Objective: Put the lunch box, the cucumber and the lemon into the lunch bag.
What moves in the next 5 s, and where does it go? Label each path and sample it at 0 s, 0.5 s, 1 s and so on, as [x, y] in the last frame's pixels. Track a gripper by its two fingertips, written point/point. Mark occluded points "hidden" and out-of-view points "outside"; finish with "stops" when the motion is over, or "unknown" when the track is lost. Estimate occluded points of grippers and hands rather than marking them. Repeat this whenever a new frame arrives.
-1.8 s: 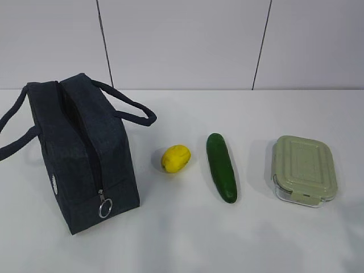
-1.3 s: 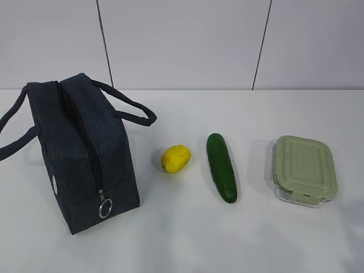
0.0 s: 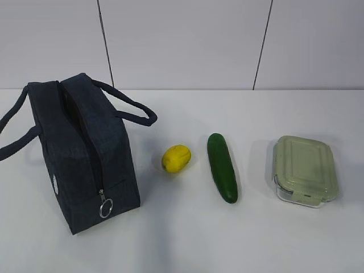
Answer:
robot's right gripper: outside [351, 144]/outside [320, 94]/[343, 111] [354, 88]/outside outside outside [363, 141]/outside [359, 145]/outside [345, 144]/[354, 160] [340, 160]/[349, 175] [340, 157]/[349, 174]

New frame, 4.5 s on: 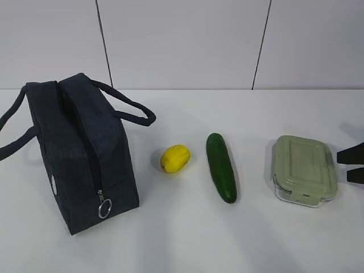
robot's right gripper: [341, 159]/[349, 175] [340, 157]/[349, 173] [337, 155]/[349, 175] [326, 161]/[336, 181] [317, 162]/[328, 180] [316, 159]/[327, 177] [315, 160]/[326, 178] [315, 159]/[326, 178] [313, 165]/[325, 184] [311, 163]/[320, 183] [311, 166]/[318, 180]

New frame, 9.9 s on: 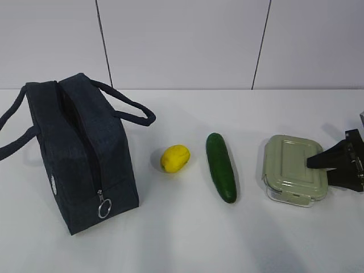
green-lidded lunch box: [295, 170] [296, 156] [299, 140] [292, 119] [274, 94] [251, 78] [228, 71] [205, 61] [166, 62] [123, 83] [114, 96]
navy lunch bag: [84, 152] [84, 152] [84, 152] [84, 152] [84, 152] [84, 152] [84, 153] [91, 158] [104, 167] [111, 173] [111, 174]
robot's left gripper: outside outside outside outside outside [6, 119]/[27, 105] [33, 127]/[51, 116] [57, 140]/[57, 140] [84, 138]/[84, 137] [88, 147]/[89, 147] [82, 151]/[82, 151]
robot's right gripper: [310, 165]/[317, 178] [309, 155]/[317, 167] [315, 133]/[323, 146] [314, 112]/[322, 126] [294, 85]/[300, 100] [266, 70]/[272, 85] [248, 66]/[254, 83] [225, 53]/[230, 72] [186, 52]/[192, 73] [146, 71]/[156, 91] [138, 89]/[146, 109]

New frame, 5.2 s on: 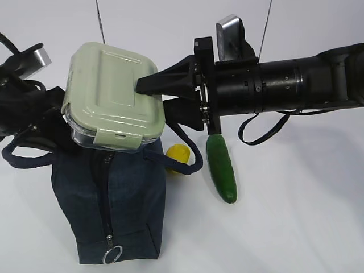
green-lidded lunch box: [114, 97] [119, 114] [128, 124] [142, 137] [149, 139] [139, 152] [126, 142] [124, 145] [125, 153] [125, 161] [128, 166]
navy lunch bag: [110, 174] [105, 176] [109, 175] [113, 173] [116, 171] [106, 173] [95, 164] [96, 165] [102, 168] [108, 172] [110, 173]
robot's left gripper: [81, 152]/[82, 152] [76, 150]/[76, 150] [80, 147]/[81, 147] [84, 144]/[84, 144] [92, 135]/[92, 135] [97, 131]/[97, 130] [99, 129]/[100, 129] [109, 114]/[109, 113] [112, 132]/[112, 132] [117, 136]/[117, 136] [119, 135]/[119, 134]
robot's right gripper: [137, 90]/[146, 110] [140, 104]/[150, 120] [146, 119]/[157, 131] [158, 123]/[172, 132] [163, 127]/[177, 134] [148, 144]/[163, 151] [130, 124]/[145, 133] [125, 131]/[140, 141] [134, 142]/[149, 149] [134, 151]/[149, 158] [135, 155]/[150, 161]

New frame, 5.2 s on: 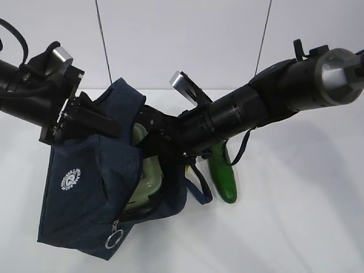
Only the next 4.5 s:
green-lidded lunch box: [129, 167] [120, 182] [124, 183] [124, 183] [117, 184] [102, 182] [87, 182] [62, 186] hidden hidden
navy lunch bag: [110, 173] [107, 173] [106, 174] [105, 174] [99, 176] [87, 175] [77, 175] [58, 176] [44, 178] [42, 179]
robot's left gripper: [119, 135]/[119, 134] [119, 135]/[119, 134] [119, 135]/[119, 134] [116, 140]/[116, 140] [100, 145]/[100, 145] [73, 149]/[74, 149] [44, 150]/[53, 145] outside/[12, 153] outside outside
robot's right gripper: [135, 155]/[150, 162] [132, 154]/[149, 162] [150, 146]/[162, 157] [163, 136]/[174, 145] [208, 124]/[225, 126] [235, 116]/[254, 116] [245, 112]/[266, 112] [255, 100]/[277, 99] [257, 98]/[278, 96] [266, 106]/[287, 105]

